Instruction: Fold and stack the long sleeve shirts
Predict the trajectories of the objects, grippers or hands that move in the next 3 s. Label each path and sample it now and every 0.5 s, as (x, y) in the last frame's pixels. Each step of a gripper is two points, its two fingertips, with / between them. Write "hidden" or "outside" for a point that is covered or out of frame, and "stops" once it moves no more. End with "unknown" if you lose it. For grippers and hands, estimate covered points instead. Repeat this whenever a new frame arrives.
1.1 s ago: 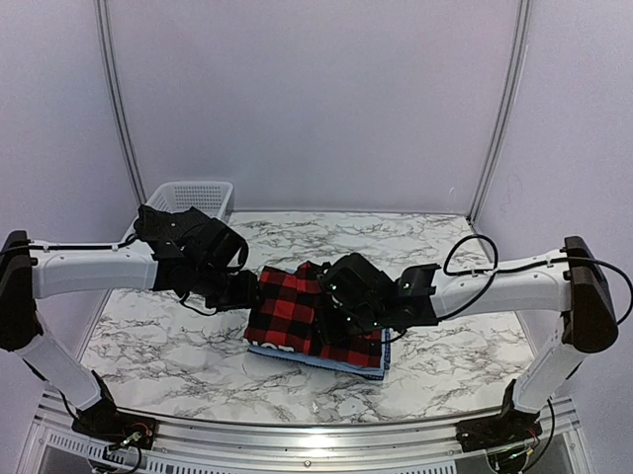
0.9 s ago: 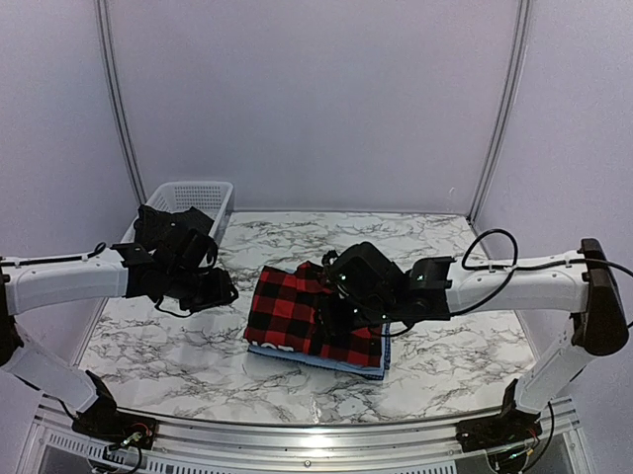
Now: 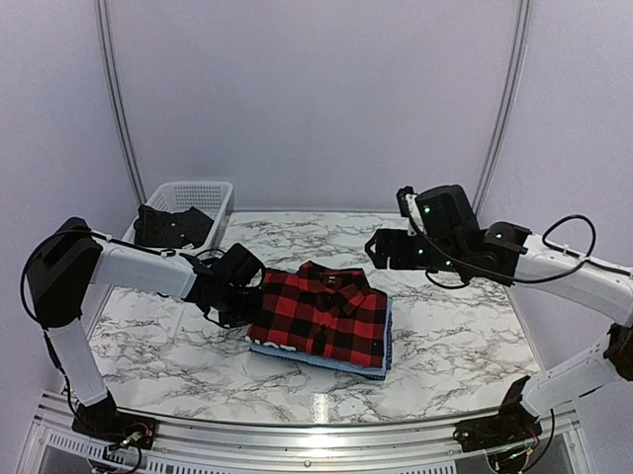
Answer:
stack of folded red plaid and blue shirts: (322, 319) (377, 317) (435, 317) (467, 321) stops
robot's left gripper: (253, 320)/(267, 318) (305, 319)/(318, 317) (371, 322)/(383, 320) (404, 329)/(416, 326) (392, 331)/(405, 329) (314, 261)/(336, 257) (234, 224)/(271, 216)
robot's right gripper: (366, 247)/(400, 248) (400, 228)/(433, 230) (407, 221)/(440, 222) (409, 220)/(443, 219) (401, 221)/(438, 220) (390, 214)/(428, 214) (380, 206)/(417, 208)

